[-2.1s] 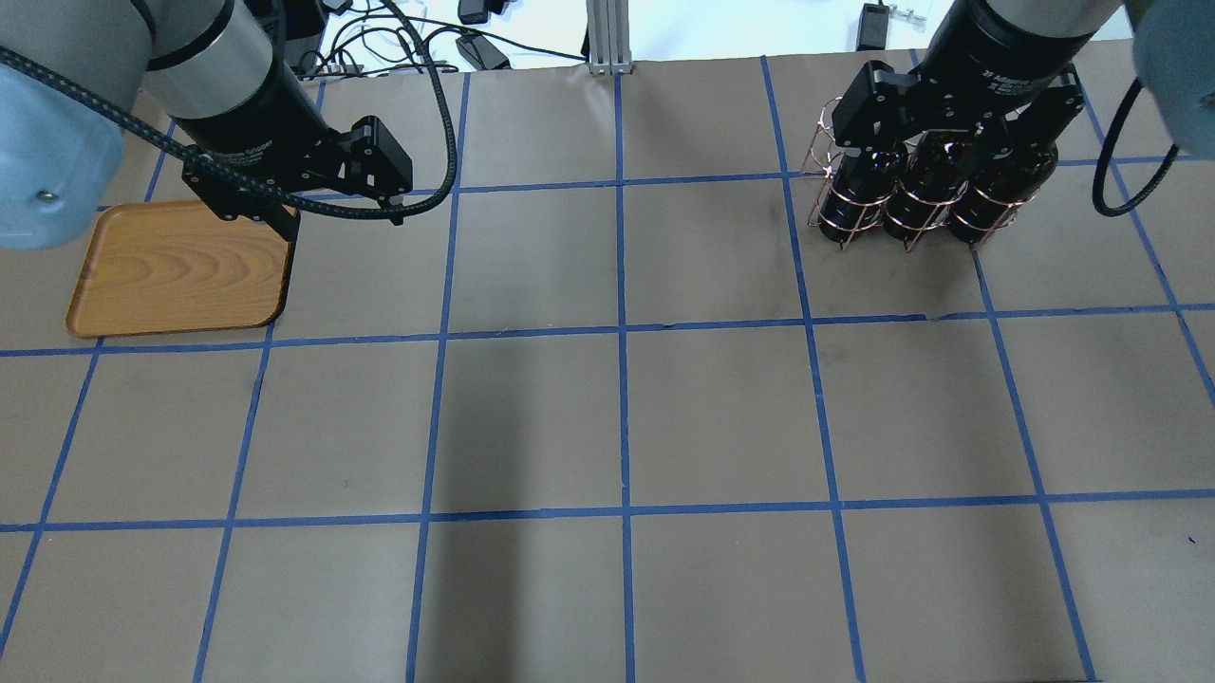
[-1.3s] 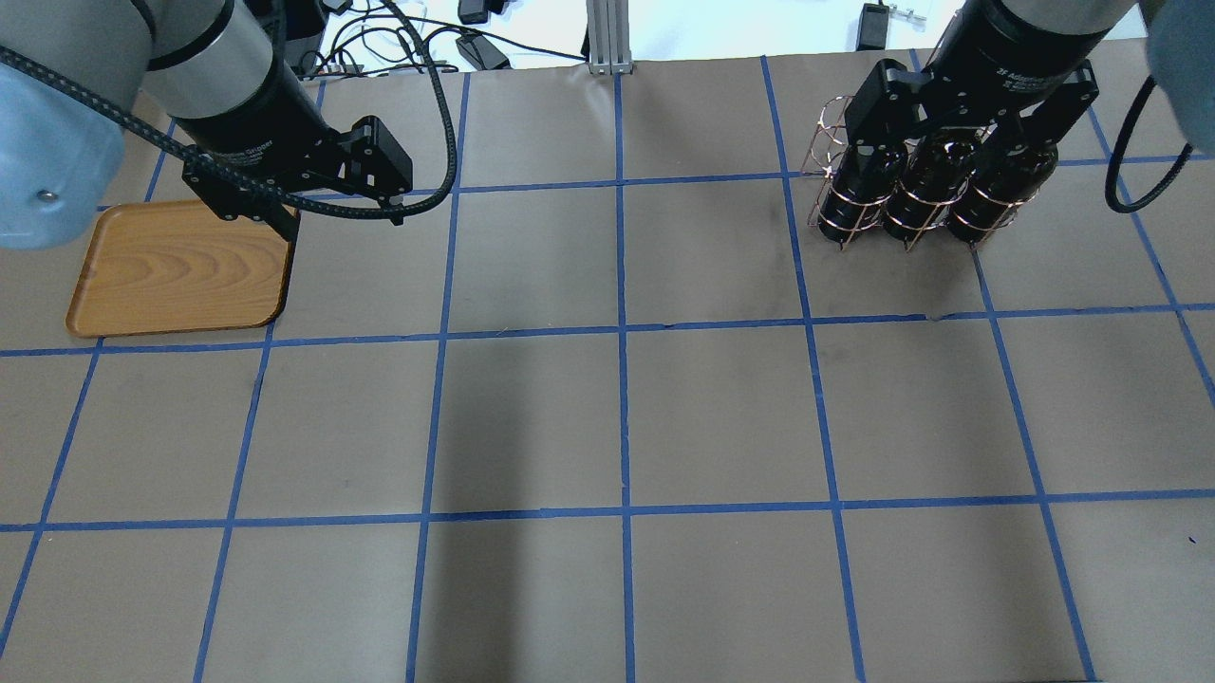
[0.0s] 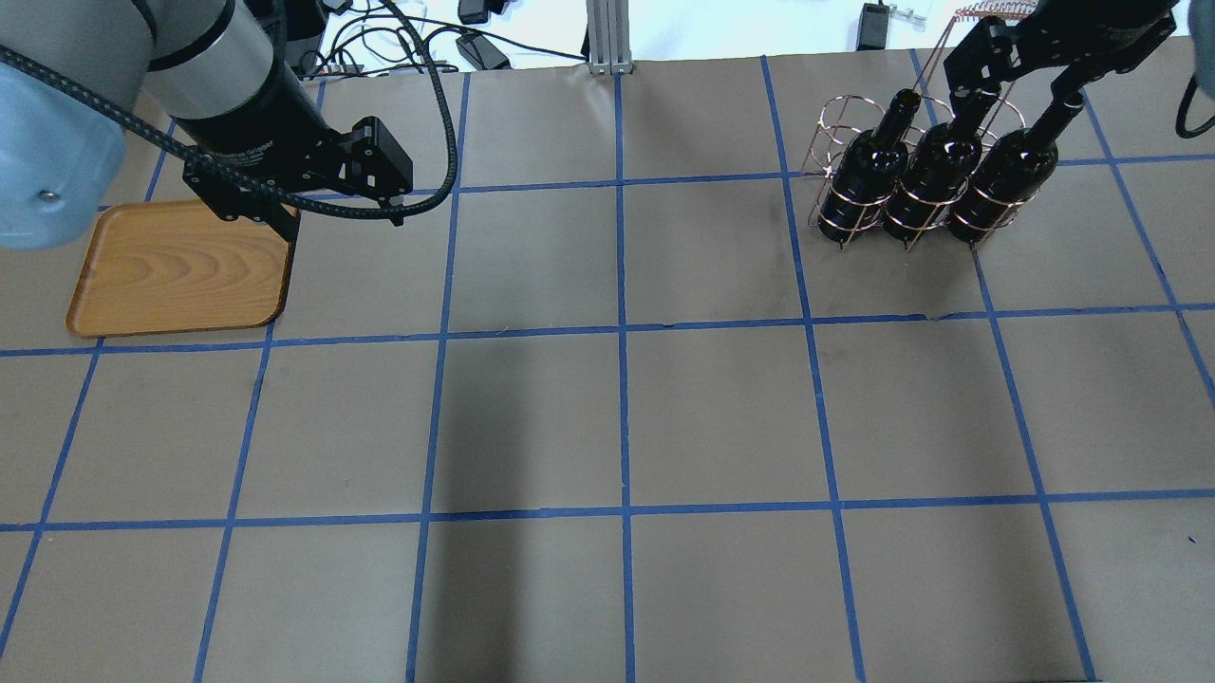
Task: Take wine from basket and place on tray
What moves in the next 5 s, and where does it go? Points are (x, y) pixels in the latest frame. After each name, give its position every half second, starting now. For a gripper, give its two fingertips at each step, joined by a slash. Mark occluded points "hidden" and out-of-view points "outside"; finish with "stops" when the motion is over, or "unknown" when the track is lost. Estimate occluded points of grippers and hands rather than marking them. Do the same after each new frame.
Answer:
dark wine bottle: (938, 171) (938, 171) (938, 171) (938, 171) (938, 171) (938, 170) (939, 166) (946, 155) (969, 131) (993, 175) (870, 217)
robot's right gripper: (961, 103)/(1056, 95) (968, 98)/(1048, 88) (960, 102)/(1026, 94) (957, 100)/(1014, 93) (957, 101)/(1007, 95) (959, 100)/(1002, 95) (959, 100)/(985, 97) (973, 76)/(1001, 72) (1007, 39)/(1038, 35) (1029, 67)/(1064, 63) (892, 108)/(929, 108)

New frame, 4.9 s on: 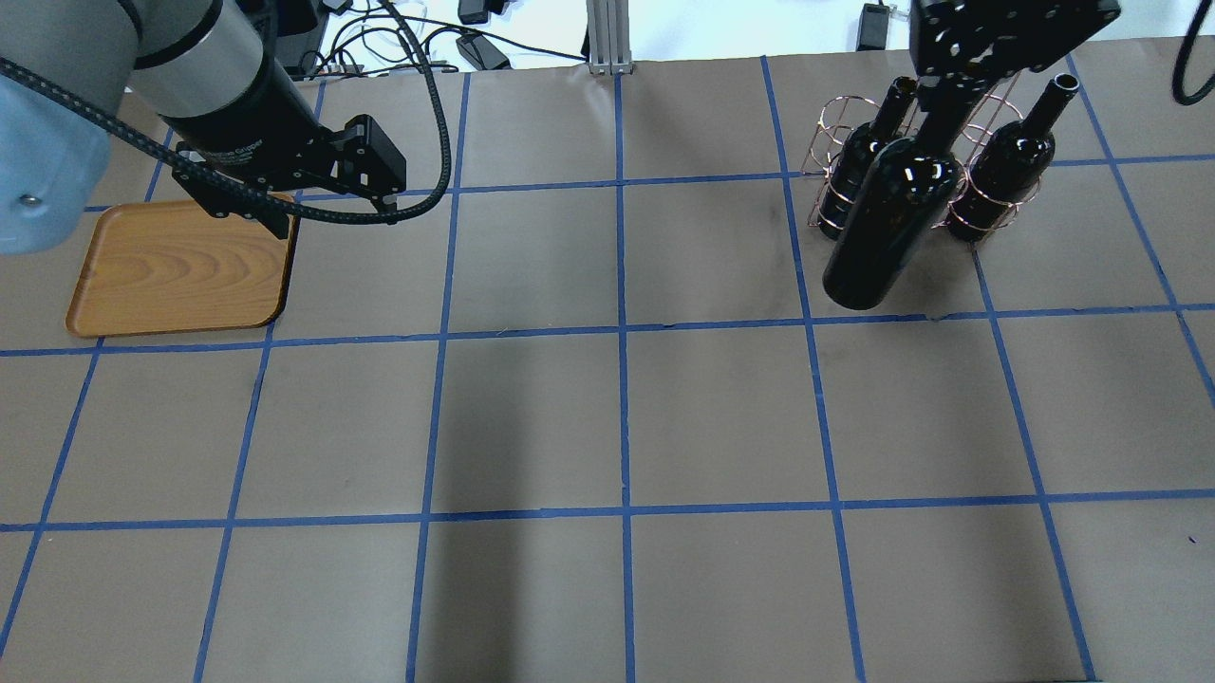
dark wine bottle: (896, 212) (729, 243) (635, 274) (573, 308) (556, 321) stops
robot's left gripper: (289, 229)/(389, 215) (283, 226)/(382, 216) (284, 231)/(383, 221) (285, 234)/(384, 223) (277, 237)/(377, 228) (277, 238)/(377, 229) (276, 238)/(377, 229) (301, 250)/(400, 233) (442, 281)/(538, 266) (501, 272)/(588, 261) (492, 276)/(574, 265)
robot's right gripper: (923, 101)/(960, 101) (730, 147)/(764, 150) (601, 198)/(631, 200) (560, 228)/(589, 231) (546, 242)/(574, 246) (546, 250)/(574, 254) (536, 216)/(617, 229) (679, 144)/(771, 153) (788, 112)/(886, 123) (834, 120)/(932, 123) (838, 150)/(933, 139)

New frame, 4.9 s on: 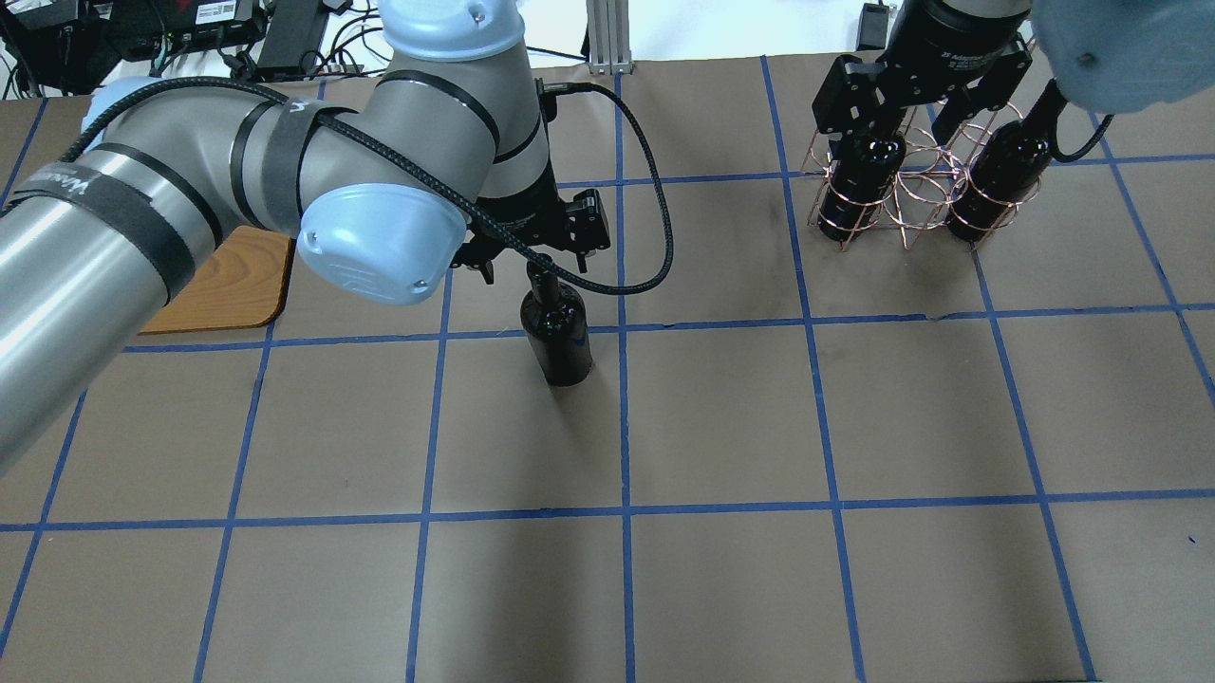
dark wine bottle: (556, 328) (556, 328) (552, 325) (537, 295) (425, 253) (283, 228) (229, 230) (176, 233) (162, 233) stops
robot's left gripper: (493, 274)/(577, 263) (500, 283)/(561, 274) (519, 279)/(550, 274) (506, 251)/(536, 246) (384, 198)/(414, 194) (177, 173)/(207, 169) (73, 178)/(102, 175) (69, 176)/(97, 173) (83, 182)/(110, 179) (68, 180)/(118, 175) (47, 164)/(131, 153)
robot's right gripper: (838, 147)/(934, 137) (836, 159)/(931, 146) (834, 162)/(929, 148) (833, 170)/(926, 156) (832, 170)/(926, 156) (832, 169)/(926, 155) (832, 166)/(926, 152) (837, 168)/(932, 153) (848, 177)/(944, 162) (841, 168)/(937, 154) (835, 170)/(931, 156)

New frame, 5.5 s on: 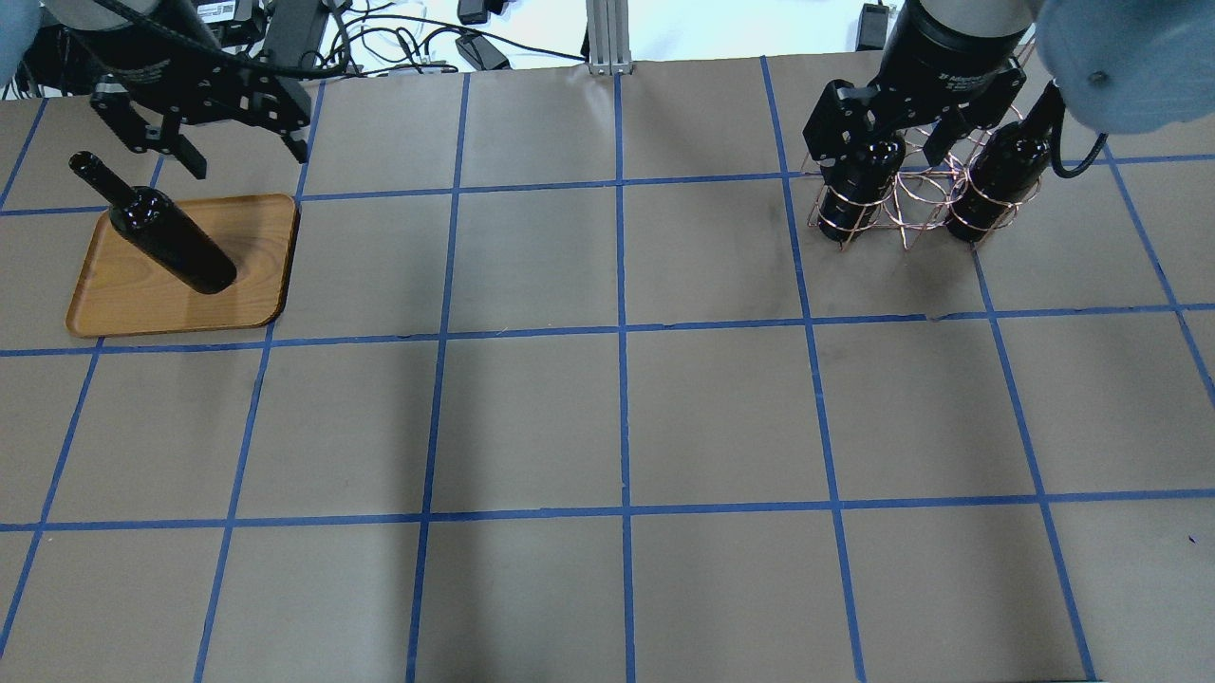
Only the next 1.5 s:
robot's left gripper: (200, 171)/(294, 156) (287, 219)/(386, 205) (280, 217)/(382, 204) (281, 226)/(383, 214)

